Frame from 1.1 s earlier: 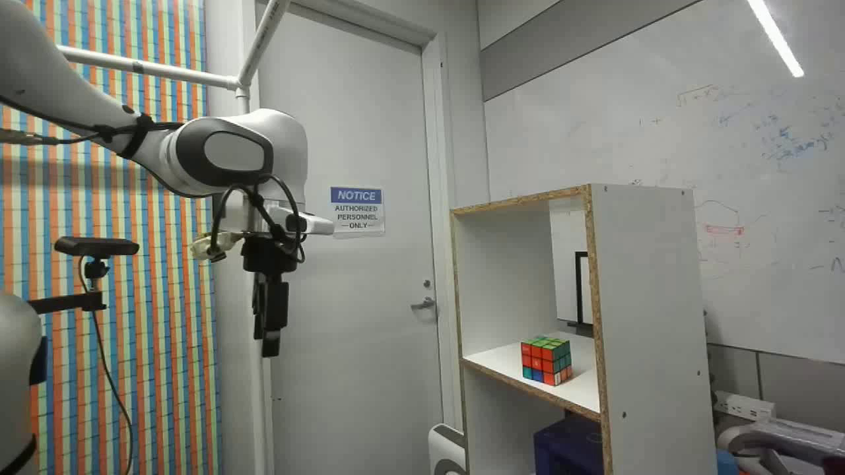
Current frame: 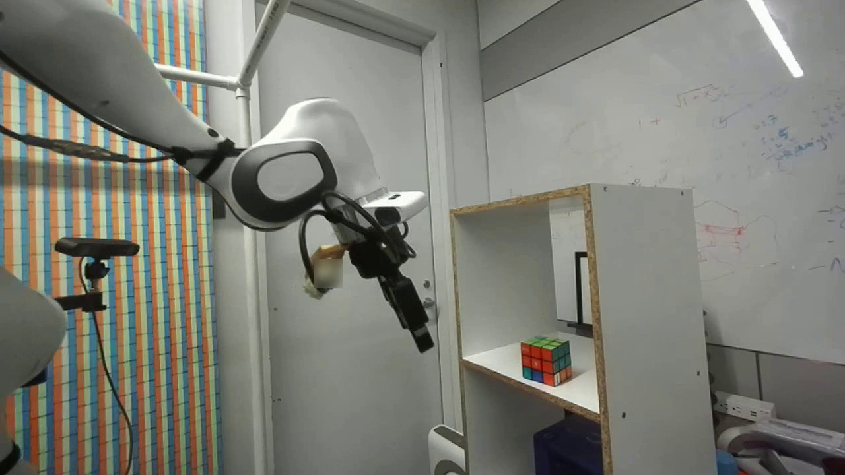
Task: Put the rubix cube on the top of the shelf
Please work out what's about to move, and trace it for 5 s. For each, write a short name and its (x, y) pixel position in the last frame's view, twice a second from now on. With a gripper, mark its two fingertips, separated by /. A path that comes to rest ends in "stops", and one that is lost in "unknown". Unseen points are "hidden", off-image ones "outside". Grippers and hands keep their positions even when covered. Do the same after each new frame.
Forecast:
rubik's cube: (545, 360) (545, 360) (545, 360) (533, 355) (508, 355) (471, 318) (445, 251) (444, 184) (510, 169) (543, 178) (543, 178)
gripper: (426, 345)/(409, 325) (502, 384)/(475, 361) (564, 373)/(531, 353) (561, 362)/(539, 350) (535, 361)/(517, 347) (499, 323)/(487, 307) (457, 267)/(450, 255) (462, 179)/(457, 171) (547, 174)/(543, 163) (549, 156)/(548, 143) (481, 162)/(480, 153)

